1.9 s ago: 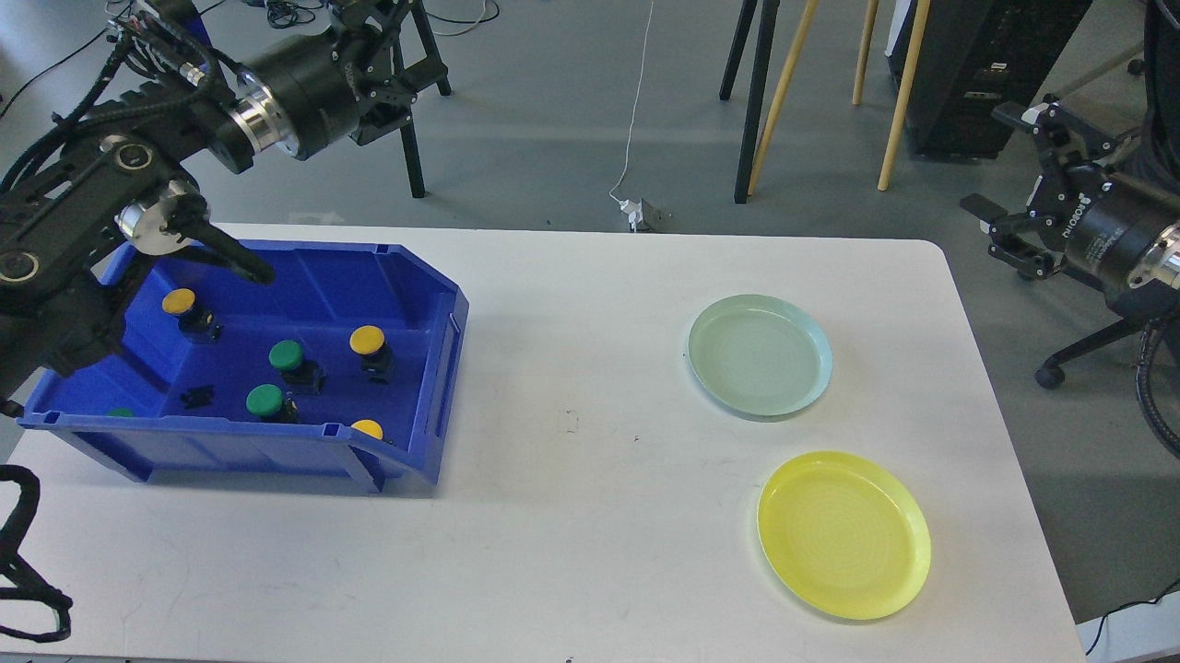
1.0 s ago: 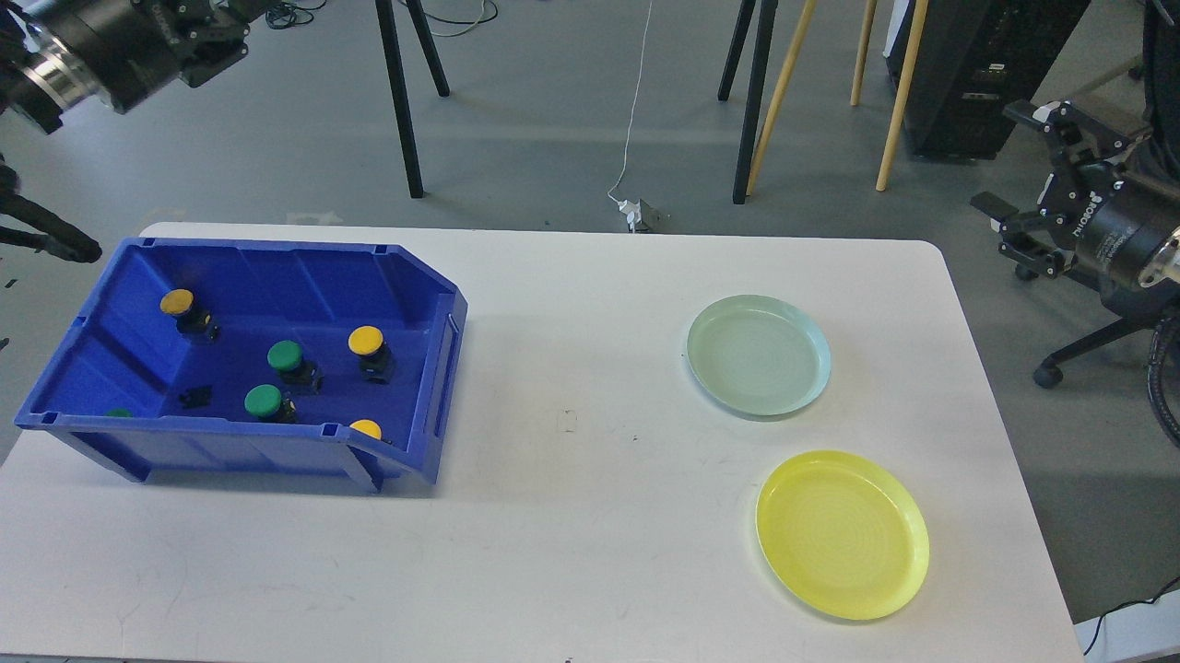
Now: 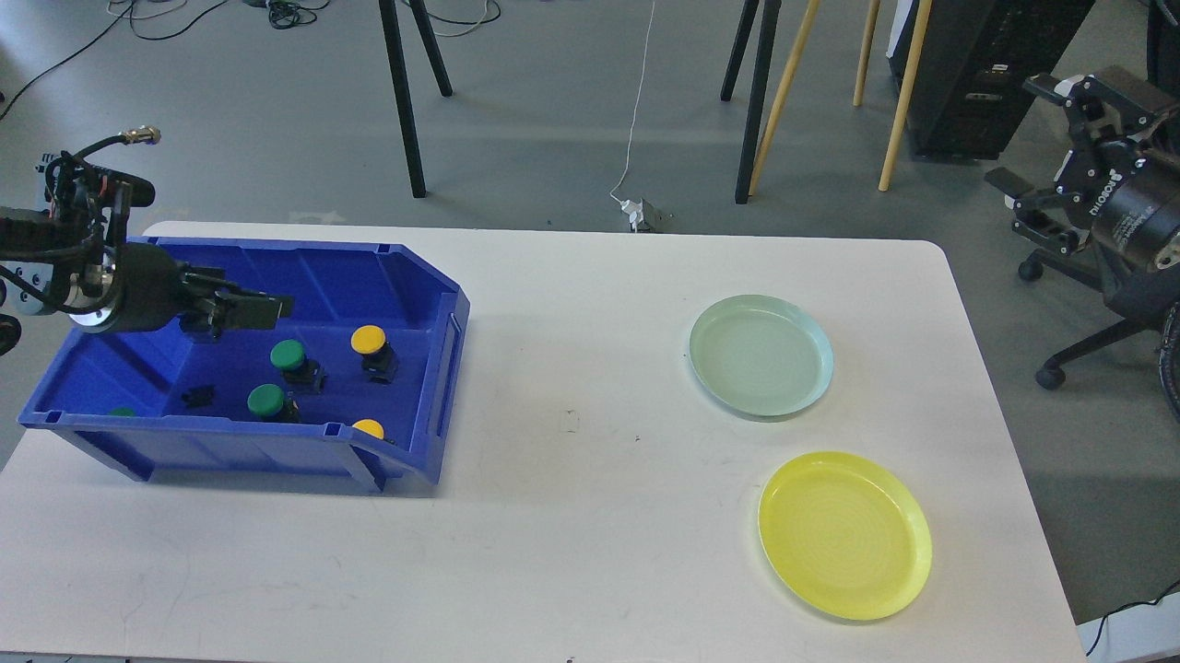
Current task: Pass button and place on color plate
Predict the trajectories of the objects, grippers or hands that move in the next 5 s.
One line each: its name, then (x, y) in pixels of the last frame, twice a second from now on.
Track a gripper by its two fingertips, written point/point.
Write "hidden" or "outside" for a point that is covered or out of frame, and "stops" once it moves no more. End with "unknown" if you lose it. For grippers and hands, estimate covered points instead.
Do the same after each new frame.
green push button: (295, 365) (295, 365) (295, 365) (295, 365) (302, 365) (255, 319) hidden (513, 13) (601, 18) (648, 26) (702, 32)
robot's left gripper: (278, 305)/(212, 282) (316, 347)/(254, 326) (313, 370)/(249, 355) (316, 367)/(279, 359) (302, 363)/(284, 359) (252, 319)/(233, 314) (203, 88)/(182, 86) outside (617, 12)/(599, 8) (634, 31)/(617, 23) (700, 33)/(683, 22)
robot's right gripper: (1033, 83)/(994, 170) (1033, 81)/(995, 168) (1028, 81)/(990, 168) (1027, 82)/(990, 169) (1020, 86)/(986, 172) (991, 79)/(957, 165) outside/(954, 70) (860, 27)/(815, 121) (806, 40)/(756, 141) (817, 29)/(760, 131) outside/(740, 107)

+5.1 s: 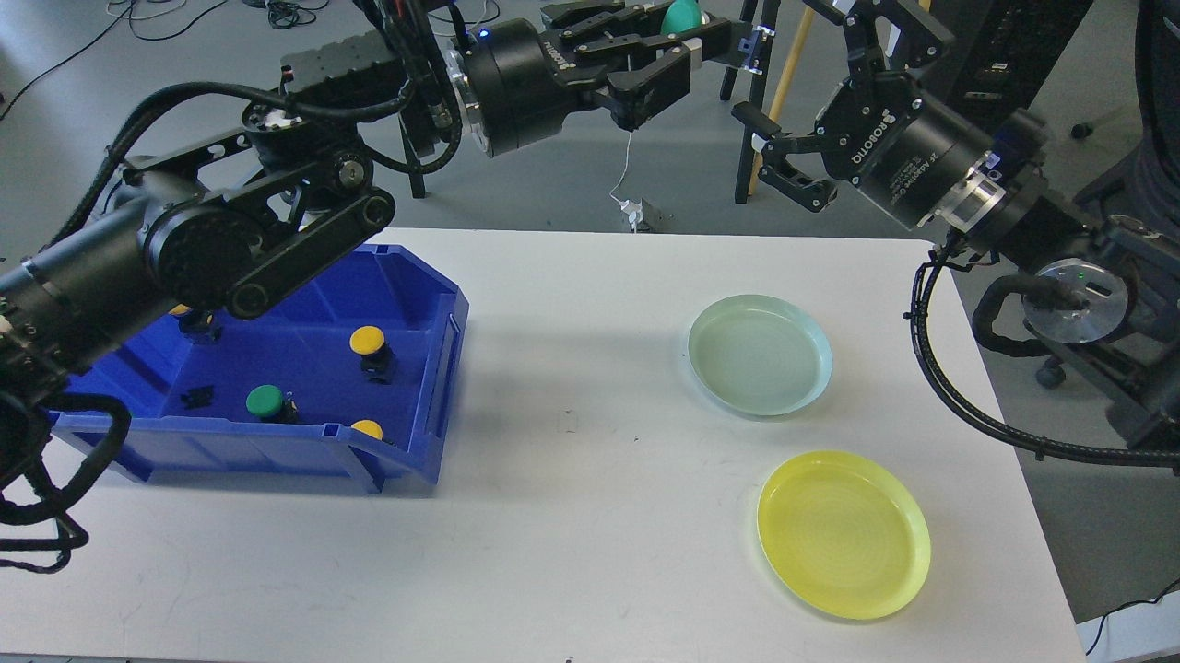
green push button: (714, 33) (730, 38) (730, 44) (728, 35) (732, 37) (730, 42) (842, 124) (807, 308) (746, 344) (743, 353) (743, 354)
robot's left gripper: (708, 38)/(691, 26) (737, 41)/(719, 28) (724, 45)/(706, 30) (727, 37)/(709, 22) (733, 44)/(705, 21) (747, 70)/(683, 17) (577, 15)/outside outside outside (385, 148)/(330, 141) (260, 338)/(197, 311)
robot's right gripper: outside/(738, 101) outside/(726, 78) (759, 6)/(722, 69) (750, 18)/(726, 60) (742, 29)/(734, 45) (744, 29)/(735, 45) (857, 120)/(848, 135) (824, 300)/(821, 316) (788, 307)/(784, 354) (840, 257)/(830, 311) (887, 210)/(874, 266)

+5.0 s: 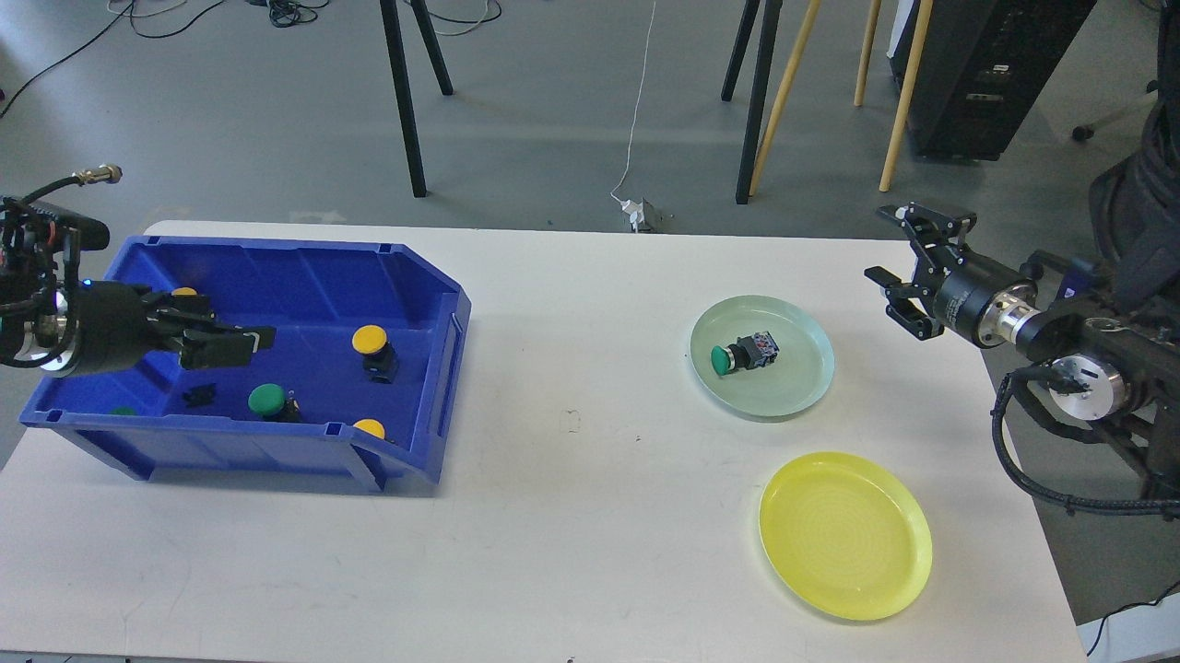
yellow push button: (372, 354) (372, 354) (372, 354) (372, 354) (365, 345) (313, 317) (275, 220) (402, 86) (587, 51) (675, 44) (719, 47)
robot's left gripper: (261, 338)/(198, 312) (372, 340)/(315, 312) (403, 353)/(348, 327) (395, 353)/(353, 331) (381, 344)/(359, 333) (297, 308)/(273, 296) (223, 201)/(196, 189) (463, 48)/(438, 35) (574, 44)/(551, 24) (671, 42)/(650, 15) (741, 43)/(719, 14)
robot's right gripper: (889, 209)/(876, 265) (929, 180)/(914, 238) (920, 179)/(906, 238) (919, 180)/(905, 239) (919, 178)/(905, 237) (917, 169)/(903, 228) (883, 152)/(869, 212) (860, 114)/(834, 181) (810, 72)/(773, 152) (762, 62)/(727, 148) (751, 20)/(713, 113)

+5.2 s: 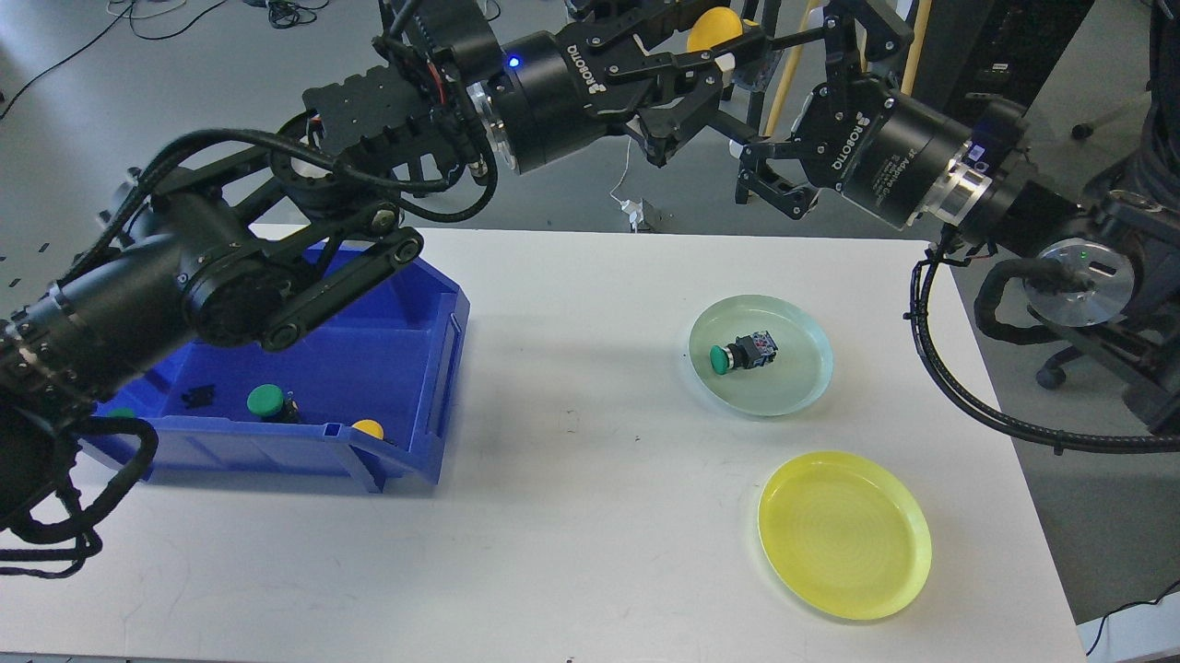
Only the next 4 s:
yellow push button: (734, 48) (739, 44) (750, 38) (757, 35) (766, 45) (835, 169) (876, 330) (844, 435) (819, 521)
robot's left gripper: (742, 39)/(720, 11) (730, 30)/(707, 5) (756, 27)/(733, 0) (762, 32)/(738, 5) (767, 46)/outside outside outside outside outside
robot's right gripper: (751, 20)/(713, 113) (770, 6)/(729, 102) (757, 14)/(729, 80) (752, 19)/(739, 49) (754, 19)/(741, 48) (852, 135)/(842, 158) (897, 415)/(896, 434) (868, 483)/(871, 534) (887, 446)/(888, 514)

